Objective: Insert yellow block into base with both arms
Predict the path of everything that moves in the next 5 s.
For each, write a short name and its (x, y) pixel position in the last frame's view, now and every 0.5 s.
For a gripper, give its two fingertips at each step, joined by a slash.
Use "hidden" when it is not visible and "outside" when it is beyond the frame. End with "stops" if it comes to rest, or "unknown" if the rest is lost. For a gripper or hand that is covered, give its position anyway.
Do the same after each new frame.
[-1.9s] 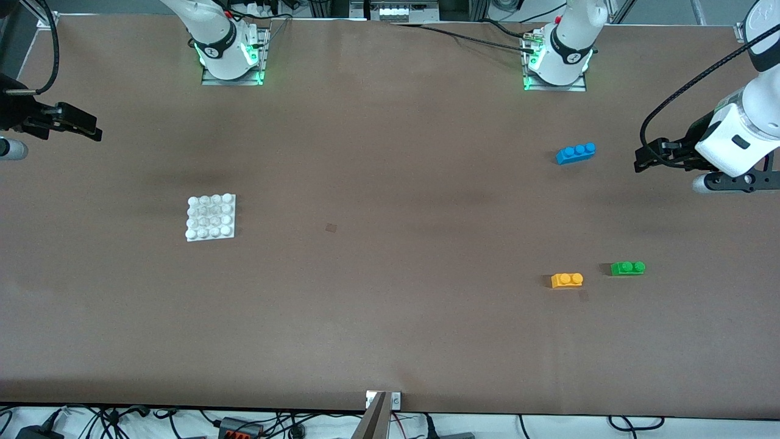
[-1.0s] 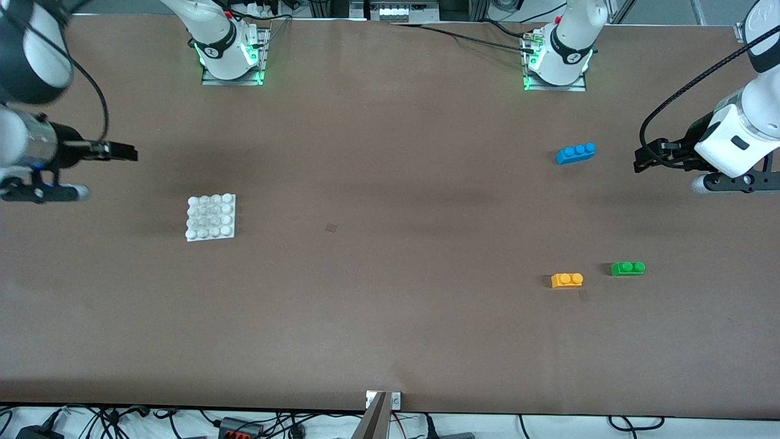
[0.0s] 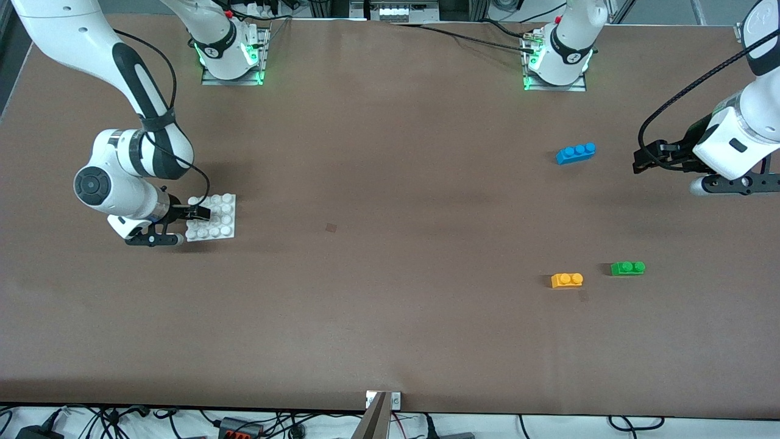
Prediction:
white studded base: (211, 217) (209, 217) (218, 215) (272, 213) (326, 210) (381, 208) (410, 207) stops
yellow block: (567, 280) (567, 280) (567, 280) (567, 280) (567, 280) (567, 280) (567, 280) (567, 280) (565, 279) (547, 270) (492, 242)
robot's left gripper: (636, 169)/(681, 168) (636, 169)/(681, 168) (629, 174)/(673, 174) (624, 195)/(667, 195) (580, 251)/(616, 250) (559, 278)/(591, 277) (557, 282)/(591, 284) (552, 282)/(584, 284) (552, 282)/(578, 284) (536, 274)/(560, 277) (476, 243)/(500, 245)
robot's right gripper: (175, 218)/(205, 218) (184, 220)/(206, 220) (190, 220)/(213, 220) (248, 217)/(269, 217) (318, 215)/(339, 216) (382, 205)/(402, 206) (389, 206)/(410, 209) (387, 208)/(418, 210) (311, 196)/(348, 203) (173, 167)/(219, 167) (87, 174)/(134, 172)

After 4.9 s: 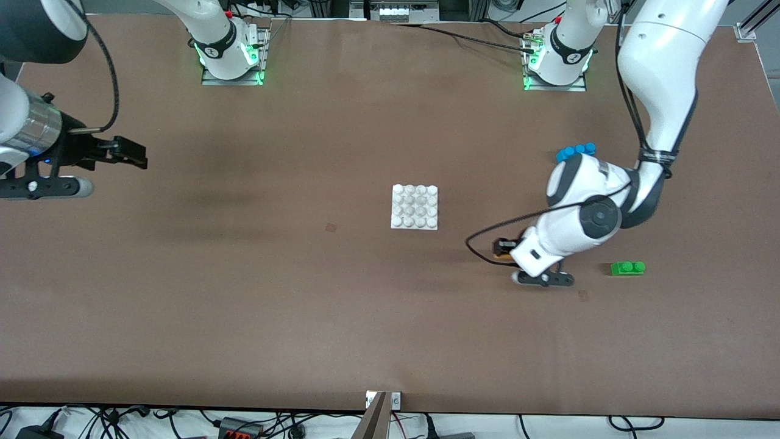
yellow block: (509, 250) (466, 229) hidden hidden hidden hidden hidden hidden hidden hidden hidden
robot's left gripper: (497, 253)/(521, 254) (443, 225)/(467, 227) (411, 211)/(434, 212) (408, 210)/(431, 209) (403, 199)/(425, 199) (401, 200)/(423, 200) (404, 202)/(426, 202) (404, 202)/(426, 202) (404, 202)/(427, 202) (405, 196)/(427, 196) (404, 195)/(429, 195)
robot's right gripper: (95, 166)/(142, 164) (69, 180)/(116, 175) (41, 171)/(89, 167) (29, 136)/(76, 133) (31, 137)/(79, 134) (36, 138)/(85, 135) (57, 135)/(107, 133) (55, 127)/(105, 124) (53, 131)/(103, 129) (51, 135)/(100, 134) (47, 136)/(95, 135)

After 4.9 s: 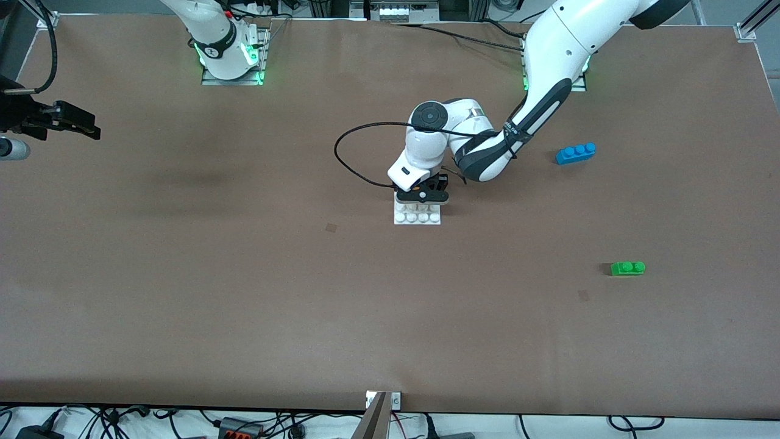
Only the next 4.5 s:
robot's left gripper: (405, 195)/(428, 195) (410, 209)/(443, 208) (477, 249)/(510, 242) (557, 268)/(594, 267) (618, 241)/(662, 245) (640, 185)/(686, 189) (629, 173)/(672, 179) stops

